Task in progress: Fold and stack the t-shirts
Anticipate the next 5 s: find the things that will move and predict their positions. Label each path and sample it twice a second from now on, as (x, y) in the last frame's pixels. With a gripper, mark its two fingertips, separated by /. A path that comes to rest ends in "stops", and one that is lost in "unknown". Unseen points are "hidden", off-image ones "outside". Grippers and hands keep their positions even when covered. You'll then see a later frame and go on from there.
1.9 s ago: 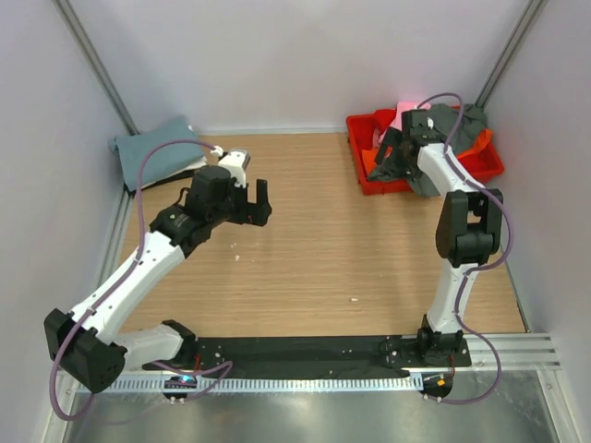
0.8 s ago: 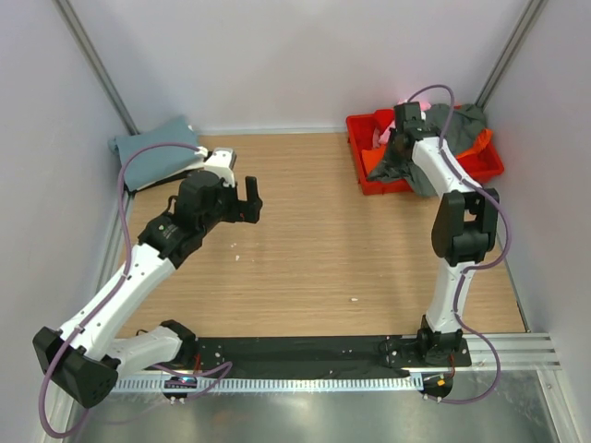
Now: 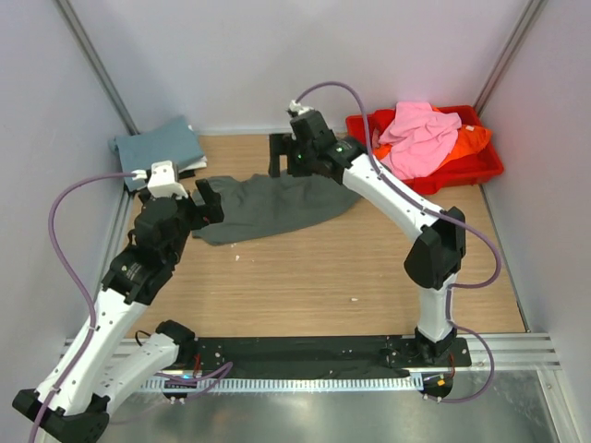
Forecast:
dark grey t-shirt: (286, 196) (286, 196) (286, 196) (286, 196) (286, 195) (281, 186) (271, 224) (265, 240) stops
robot's left gripper: (181, 200)/(218, 193) (188, 205)/(221, 195) (198, 189)/(220, 181) (200, 178)/(219, 173) (209, 182)/(210, 182) (209, 142)/(209, 142) (210, 250)/(211, 249) (207, 292)/(209, 291) (205, 294)/(209, 293) (201, 292)/(207, 290) (199, 291)/(206, 289)
robot's right gripper: (271, 171)/(302, 168) (321, 193)/(352, 193) (306, 266)/(333, 263) (309, 264)/(335, 261) (311, 265)/(337, 262) (321, 227)/(353, 225) (326, 197)/(361, 198) (261, 181)/(290, 177) (245, 192)/(270, 188) (241, 190)/(258, 187) (254, 189)/(255, 188)

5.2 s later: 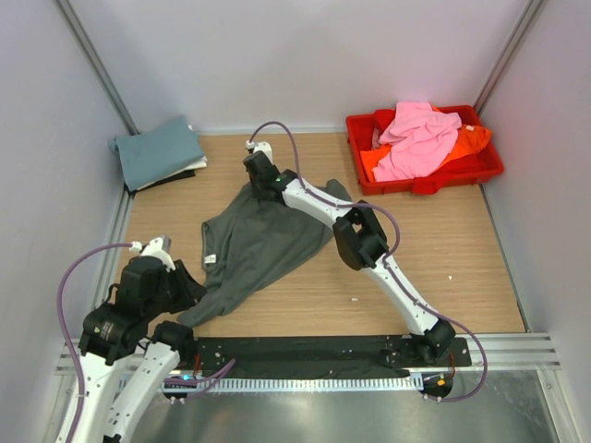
dark grey t-shirt: (265, 242) (266, 242) (270, 236) (288, 220) (306, 226) (306, 226) (314, 225) (323, 225) (331, 226) (317, 236) (303, 247)
robot's left gripper: (199, 291)/(205, 289) (198, 290)/(204, 288) (198, 290)/(204, 288) (205, 286)/(209, 285) (233, 282)/(253, 279) (264, 283)/(285, 282) (278, 278)/(290, 278) (292, 270)/(292, 270) (255, 220)/(255, 220) (169, 206)/(170, 207) (227, 160)/(228, 160)
robot's right gripper: (256, 190)/(262, 188) (263, 189)/(264, 189) (271, 188)/(271, 188) (379, 164)/(379, 164) (394, 238)/(394, 238) (391, 236)/(391, 236) (390, 237)/(390, 237) (389, 239)/(389, 239) (435, 188)/(435, 188) (527, 212)/(527, 212) (402, 141)/(403, 141)

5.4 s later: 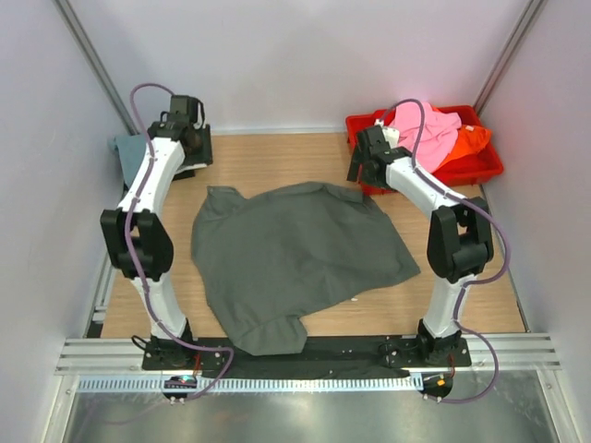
dark grey t-shirt: (291, 256) (289, 251) (285, 252) (277, 256) (274, 260) (274, 260) (274, 260) (275, 260) (276, 257) stops
robot's left gripper: (197, 163)/(210, 162) (211, 200)/(233, 196) (230, 261)/(248, 254) (217, 258)/(234, 250) (192, 244)/(212, 239) (211, 258)/(229, 254) (212, 252)/(229, 248) (212, 251)/(229, 248) (212, 251)/(229, 248) (209, 254)/(224, 250) (241, 318)/(262, 318)
robot's right gripper: (357, 180)/(386, 186) (352, 187)/(382, 195) (324, 245)/(353, 248) (294, 276)/(324, 275) (286, 262)/(318, 260) (351, 205)/(371, 212) (345, 218)/(362, 225) (351, 222)/(352, 223) (356, 188)/(359, 189) (361, 186)/(388, 190) (329, 252)/(357, 251)

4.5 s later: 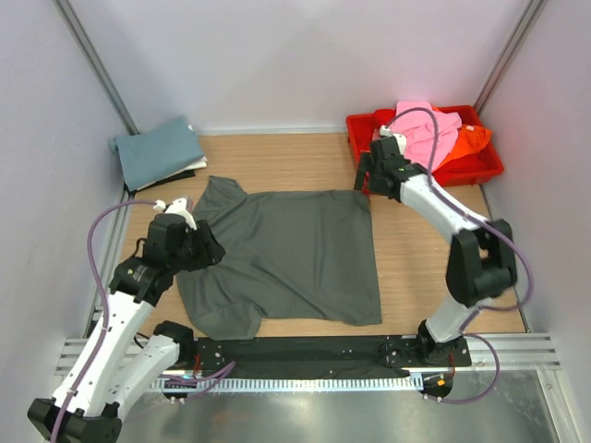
dark grey t-shirt: (278, 256) (278, 256) (278, 256) (278, 255) (280, 255) (280, 255) (280, 256) (280, 258) (279, 254) (282, 246) (282, 240)
robot's left gripper: (209, 254)/(224, 250) (241, 318)/(262, 318) (237, 338)/(258, 338) (244, 329)/(257, 332) (250, 320)/(250, 320) (243, 320)/(243, 320) (235, 329)/(235, 329) (234, 336)/(234, 336) (254, 314)/(254, 315) (244, 270)/(245, 270) (238, 245)/(239, 245)
robot's right gripper: (361, 186)/(388, 190) (329, 252)/(357, 251) (331, 252)/(360, 252) (335, 256)/(364, 255) (346, 262)/(376, 265) (359, 313)/(387, 318) (366, 321)/(387, 325) (376, 313)/(377, 313) (374, 278)/(374, 278) (374, 244)/(375, 244) (373, 238)/(373, 238)

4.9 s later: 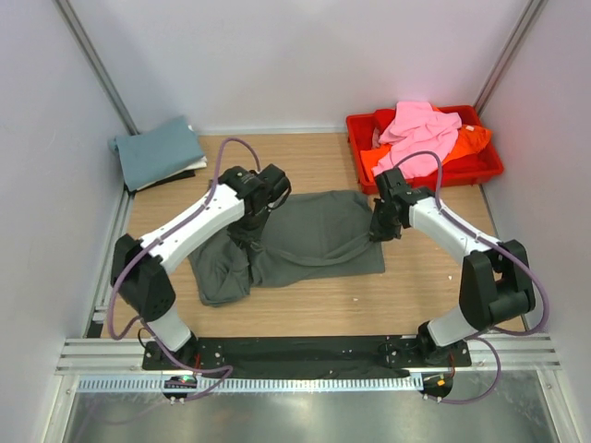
dark grey t-shirt: (282, 240) (282, 238) (282, 238) (282, 238) (286, 239) (309, 244) (310, 244) stops
robot's left gripper: (241, 246)/(241, 246) (203, 220)/(221, 225) (218, 268)/(242, 269) (219, 289)/(235, 290) (219, 288)/(227, 288) (222, 279)/(222, 279) (212, 273)/(212, 273) (204, 269)/(226, 268) (219, 289)/(240, 283) (228, 284)/(248, 278) (225, 292)/(243, 286)
robot's right gripper: (373, 239)/(374, 239) (359, 232)/(385, 238) (359, 237)/(388, 246) (358, 246)/(385, 257) (369, 261)/(370, 262) (404, 260)/(404, 260) (412, 265)/(412, 265) (403, 253)/(423, 276) (404, 231)/(424, 248) (395, 229)/(410, 236) (393, 237)/(411, 246)

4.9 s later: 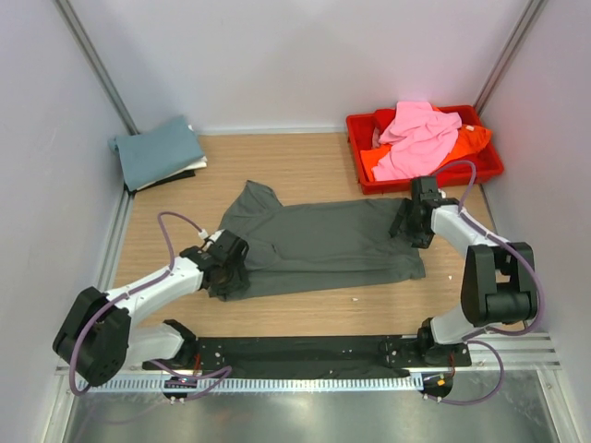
robot's left gripper: (225, 292)/(244, 286) (225, 292)/(242, 287) (227, 291)/(241, 286) (227, 290)/(241, 286) (227, 290)/(241, 286) (228, 290)/(241, 286) (228, 290)/(241, 286) (228, 290)/(241, 286) (228, 290)/(241, 286) (228, 289)/(241, 285) (226, 274)/(249, 268)
robot's right gripper: (394, 236)/(412, 245) (396, 241)/(403, 244) (403, 234)/(404, 235) (405, 235)/(408, 236) (404, 237)/(409, 239) (398, 229)/(411, 235) (402, 236)/(405, 237) (404, 236)/(406, 237) (406, 237)/(407, 238) (416, 236)/(418, 237) (410, 217)/(437, 232)

